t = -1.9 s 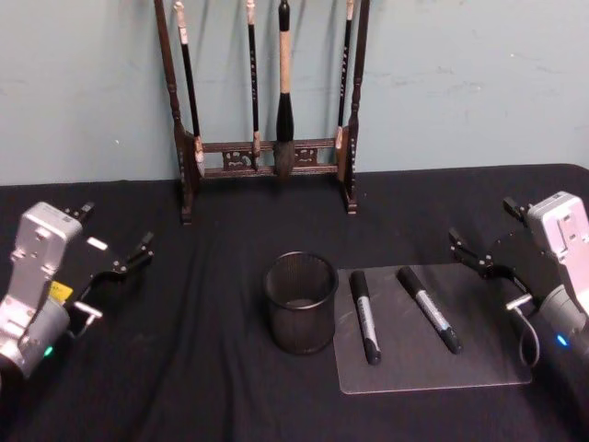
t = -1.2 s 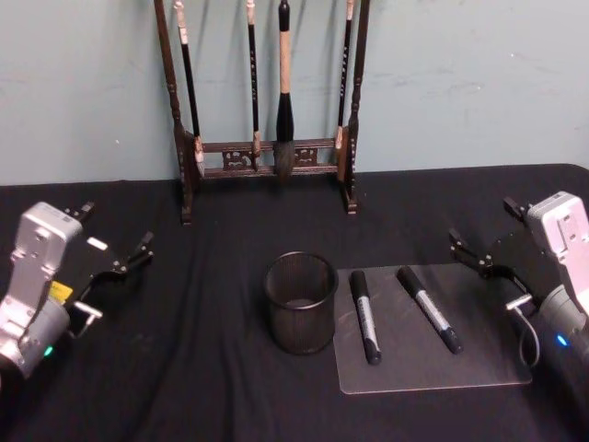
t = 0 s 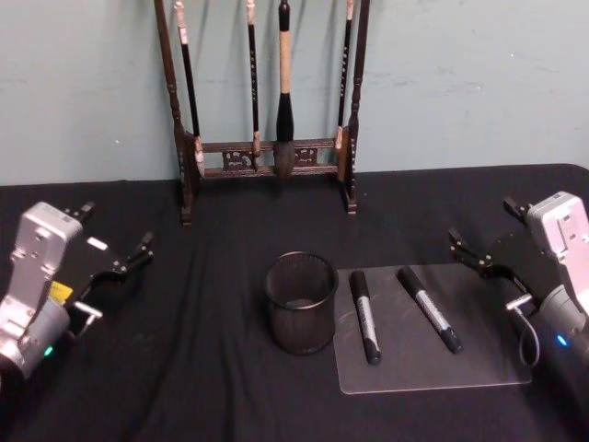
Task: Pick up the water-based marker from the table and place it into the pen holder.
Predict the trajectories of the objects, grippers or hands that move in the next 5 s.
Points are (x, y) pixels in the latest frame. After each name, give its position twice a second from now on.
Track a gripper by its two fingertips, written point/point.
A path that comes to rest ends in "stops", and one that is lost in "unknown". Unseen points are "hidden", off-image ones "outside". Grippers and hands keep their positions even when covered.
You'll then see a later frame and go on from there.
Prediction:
robot's right gripper: (456, 233)/(508, 204) (456, 233)/(508, 204) (463, 241)/(517, 214) (445, 263)/(496, 238) (423, 285)/(471, 260) (410, 302)/(455, 278) (405, 310)/(449, 285) (403, 314)/(447, 289) (403, 315)/(447, 291) (403, 315)/(446, 292) (412, 309)/(436, 296)

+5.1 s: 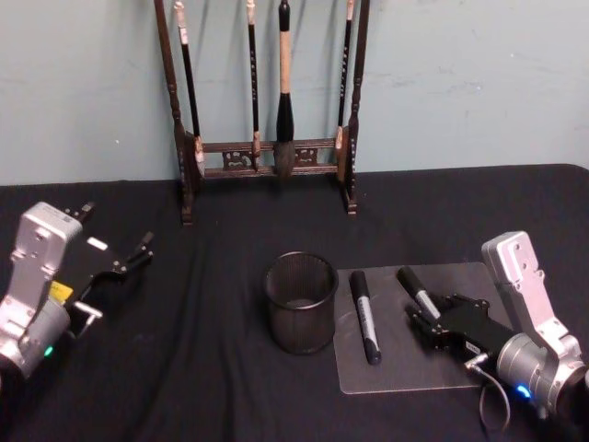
black marker with white label: (430, 309) (425, 308) (426, 303) (431, 286) (431, 271) (421, 253) (390, 228) (366, 218) (337, 217) (312, 225) (292, 229)
robot's right gripper: (414, 308)/(434, 297) (421, 306)/(430, 301) (421, 303)/(431, 299) (425, 284)/(434, 279) (426, 273)/(435, 268) (415, 251)/(425, 245) (382, 225)/(392, 219) (358, 216)/(367, 210) (328, 214)/(338, 208) (302, 223)/(312, 216) (283, 227)/(292, 220)

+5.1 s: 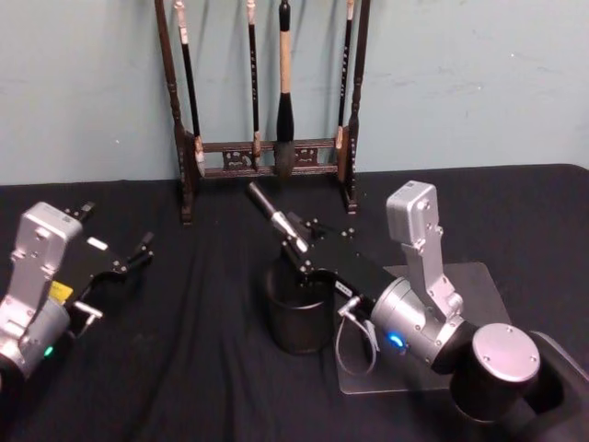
black marker with white label: (288, 230) (289, 260) (291, 290) (291, 300) stops
robot's right gripper: (279, 228)/(289, 221) (274, 227)/(283, 220) (266, 231)/(288, 215) (256, 238)/(298, 209) (260, 240)/(305, 208) (282, 243)/(328, 212) (313, 242)/(362, 215) (345, 244)/(399, 221) (365, 237)/(422, 217) (368, 254)/(424, 237) (363, 275)/(417, 257)

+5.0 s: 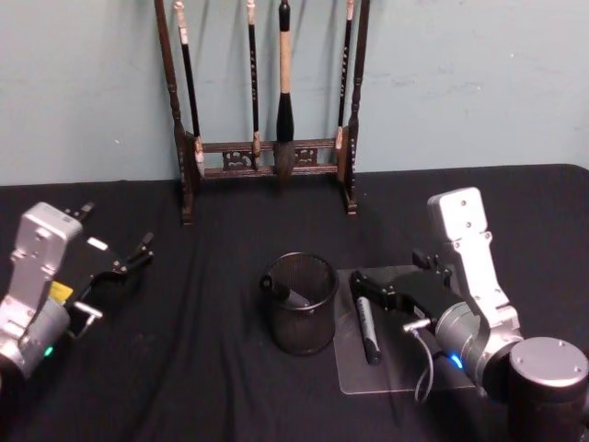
black marker with white label: (365, 317) (365, 317) (365, 317) (365, 317) (365, 317) (366, 317) (372, 315) (375, 311) (375, 298) (375, 284) (371, 273)
robot's right gripper: (363, 275)/(417, 257) (354, 292)/(405, 273) (350, 301)/(400, 282) (348, 308)/(397, 289) (348, 310)/(397, 291) (350, 309)/(394, 292) (362, 304)/(383, 296) (368, 303)/(379, 298) (366, 294)/(377, 290) (366, 275)/(377, 271) (363, 265)/(374, 261)

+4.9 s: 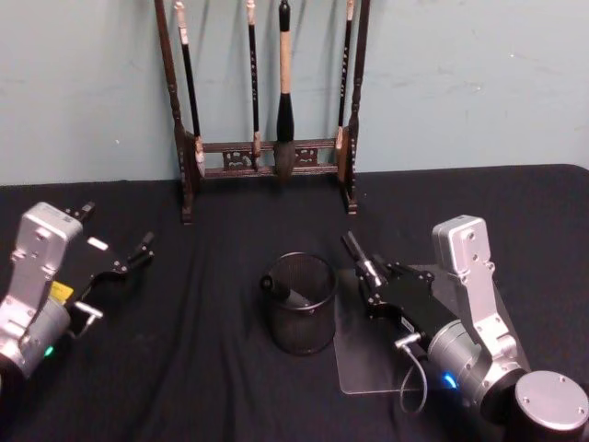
black marker with white label: (373, 276) (364, 262) (354, 247) (345, 233) (324, 230) (304, 226) (288, 223) (282, 226) (281, 248) (294, 297) (288, 292)
robot's right gripper: (363, 267)/(374, 262) (367, 253)/(379, 248) (360, 235)/(372, 230) (334, 223)/(345, 217) (308, 218)/(319, 211) (289, 216)/(300, 209) (275, 215)/(286, 208) (268, 213)/(279, 206) (266, 214)/(280, 205) (254, 221)/(290, 196) (249, 226)/(297, 193)

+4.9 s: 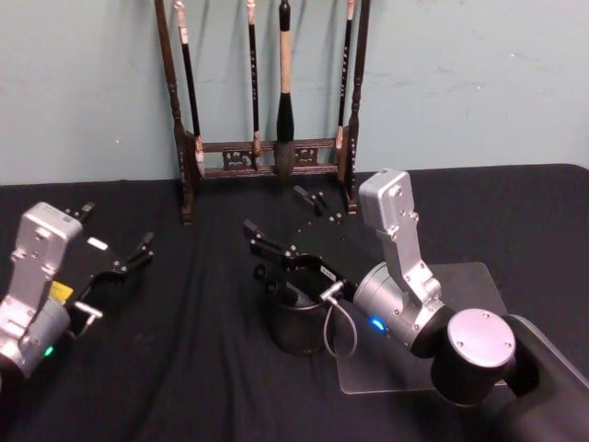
robot's right gripper: (249, 226)/(296, 193) (266, 222)/(314, 192) (292, 221)/(342, 193) (319, 223)/(370, 197) (344, 227)/(396, 205) (359, 239)/(410, 219) (361, 249)/(412, 229) (363, 255)/(413, 235) stops

